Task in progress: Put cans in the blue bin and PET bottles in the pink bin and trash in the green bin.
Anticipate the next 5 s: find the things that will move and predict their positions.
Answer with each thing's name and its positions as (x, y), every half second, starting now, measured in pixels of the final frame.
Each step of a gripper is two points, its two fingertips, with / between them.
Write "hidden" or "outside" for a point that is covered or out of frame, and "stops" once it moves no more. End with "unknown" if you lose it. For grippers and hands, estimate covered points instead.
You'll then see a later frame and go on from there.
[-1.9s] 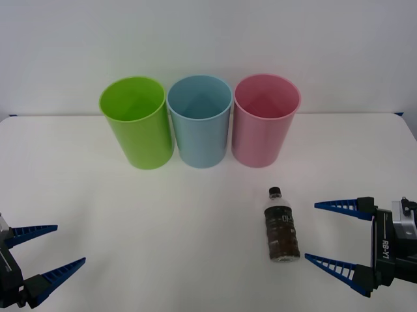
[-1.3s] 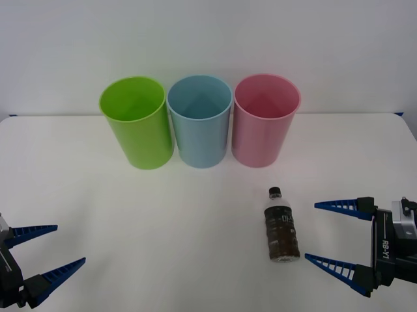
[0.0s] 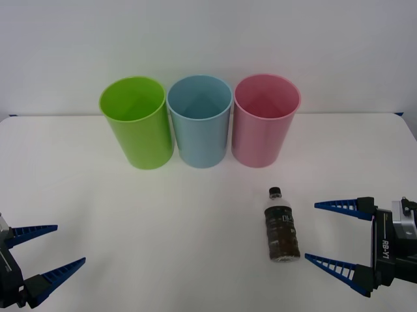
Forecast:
robot's right gripper: (308, 254)/(317, 208) (316, 253)/(324, 204) (323, 243)/(339, 207) (312, 230)/(341, 209) (307, 226)/(340, 210) (298, 229)/(333, 214) (281, 227)/(316, 216) (269, 229)/(304, 220) (263, 230)/(297, 222) (260, 231)/(293, 223) (258, 230)/(289, 222)

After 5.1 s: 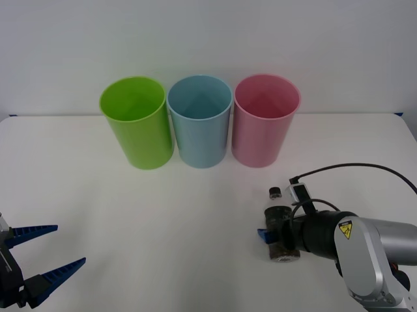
PET bottle with dark drink: (281, 227) (283, 226) (285, 219) (304, 203) (306, 149) (315, 63) (300, 37) (281, 33) (272, 49) (269, 58) (263, 99)
robot's right gripper: (259, 230)/(288, 223) (268, 228)/(281, 224) (265, 217)/(275, 213) (285, 215)/(293, 208) (283, 157)/(290, 147) (288, 59)/(300, 53) (279, 31)/(292, 26) (264, 26)/(278, 23) (257, 50)/(269, 47) (254, 60)/(267, 56) (244, 63)/(277, 53)

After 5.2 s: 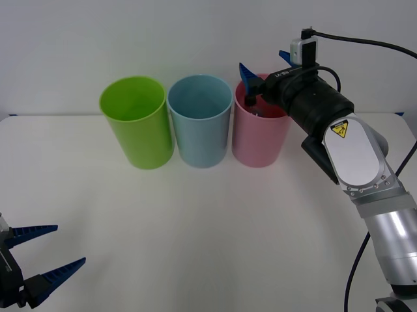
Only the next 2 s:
robot's right gripper: (242, 64)/(279, 53) (239, 54)/(276, 43) (274, 91)/(305, 70) (313, 177)/(337, 145) (330, 223)/(347, 185)

